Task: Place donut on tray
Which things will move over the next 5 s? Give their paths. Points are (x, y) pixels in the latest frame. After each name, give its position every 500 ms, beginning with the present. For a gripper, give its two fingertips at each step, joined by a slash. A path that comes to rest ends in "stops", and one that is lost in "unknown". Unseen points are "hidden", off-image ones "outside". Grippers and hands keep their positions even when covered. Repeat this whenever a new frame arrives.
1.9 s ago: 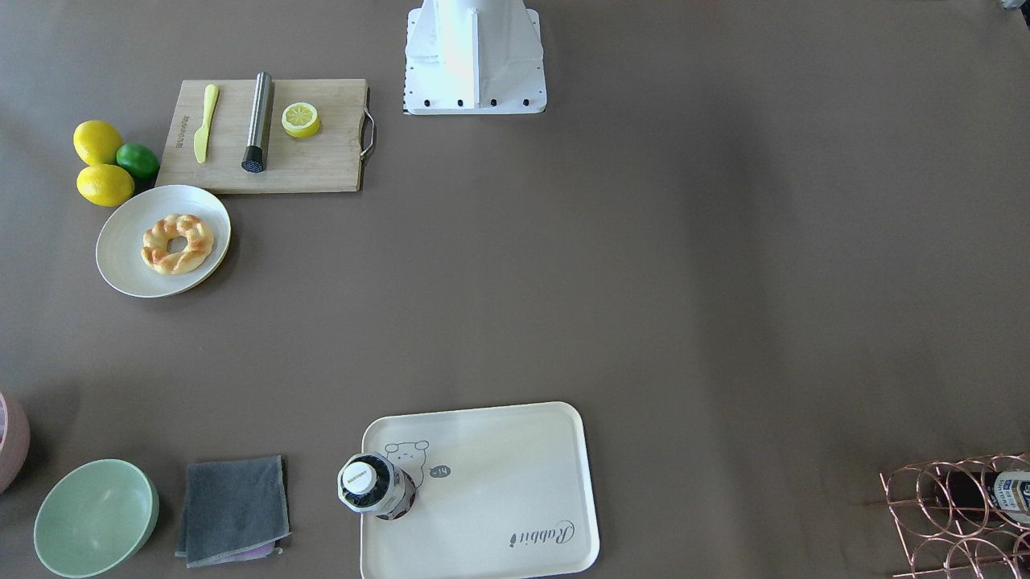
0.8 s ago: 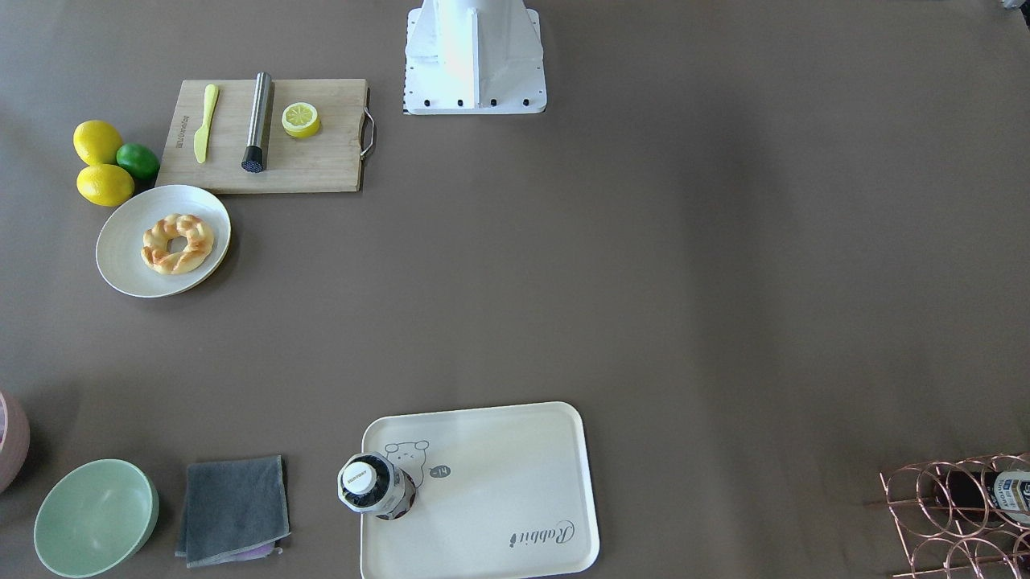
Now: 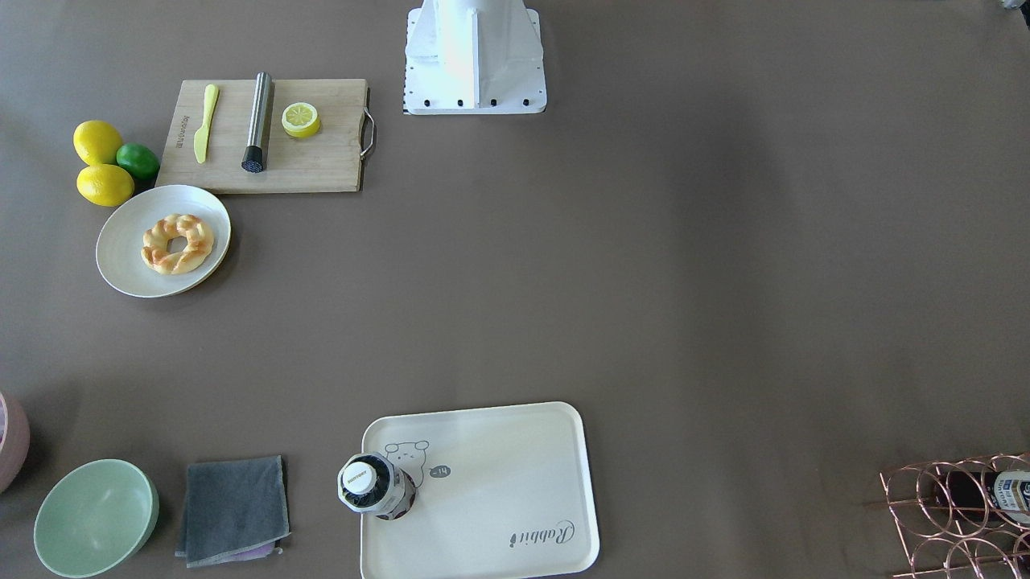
robot's right gripper: outside outside outside outside outside (36, 269)/outside (95, 288)/(40, 289) (125, 272)/(82, 272) (114, 243)/(94, 244) (105, 245)/(81, 246) (104, 250)/(95, 250)

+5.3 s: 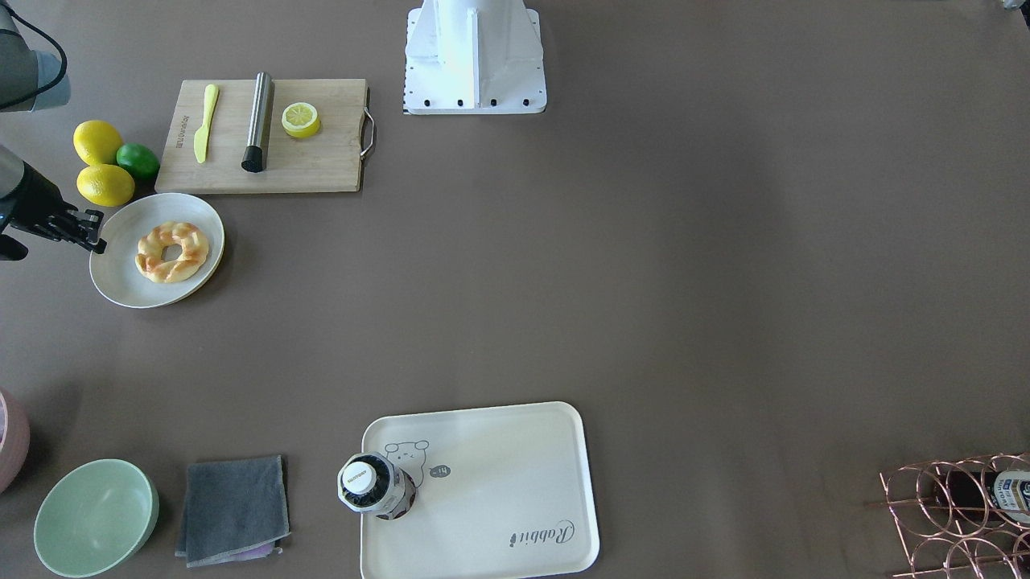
white round plate: (156, 251) (232, 265) (313, 274) (427, 256) (538, 238) (559, 239) (579, 240) (582, 240) (584, 241) (586, 268) (588, 318)
golden twisted donut: (172, 253) (247, 267) (327, 277) (438, 259) (546, 241) (566, 243) (586, 244) (589, 245) (590, 246) (592, 271) (595, 317)
robot's left gripper: outside outside (990, 274)/(931, 259) (839, 274)/(790, 260) (747, 257)/(700, 246) (700, 239)/(656, 229) (677, 233)/(640, 223) (661, 231)/(635, 223) (647, 227)/(645, 226) (650, 229)/(647, 229) (656, 256)/(654, 256)
robot's right gripper: (113, 250)/(110, 250) (164, 262)/(162, 262) (290, 270)/(288, 270) (421, 241)/(419, 241) (480, 223)/(477, 223) (505, 219)/(503, 218) (513, 219)/(510, 219) (516, 221)/(514, 221) (516, 220)/(513, 220) (527, 219)/(504, 217) (538, 206)/(477, 205)

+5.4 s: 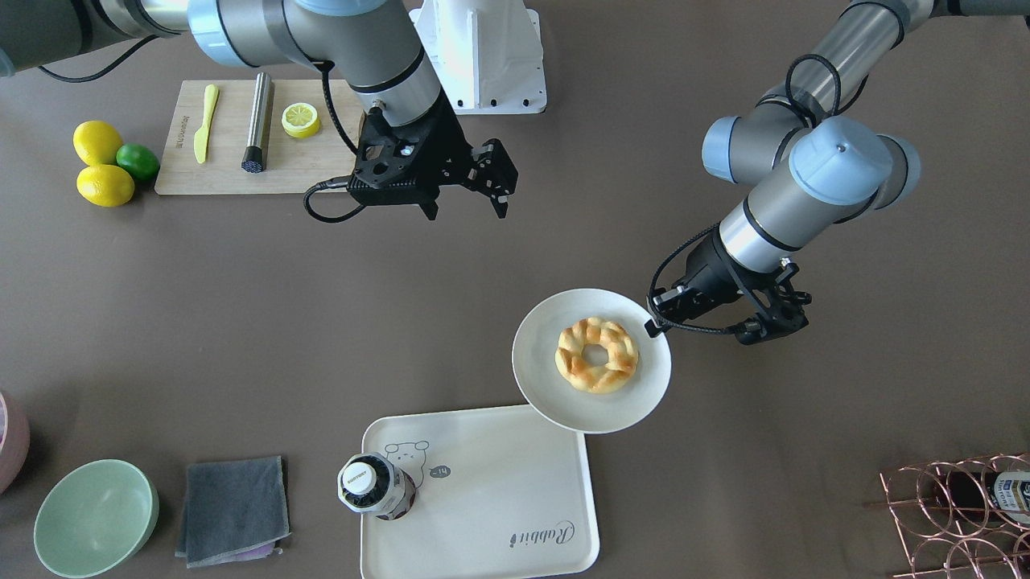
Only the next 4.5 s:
white round plate: (591, 360) (566, 426) (540, 491) (530, 501) (521, 503) stops
golden twisted donut: (597, 355) (569, 418) (541, 480) (529, 490) (520, 494) stops
robot's left gripper: (654, 333)/(652, 334) (648, 418)/(647, 419) (567, 433)/(566, 435) (575, 450)/(570, 455) (674, 373)/(631, 393) (857, 331)/(803, 333) outside/(993, 279) outside outside outside
robot's right gripper: (499, 212)/(435, 215) (410, 243)/(344, 251) (294, 272)/(228, 285) (212, 288)/(143, 303) (118, 326)/(43, 339) outside outside outside outside outside

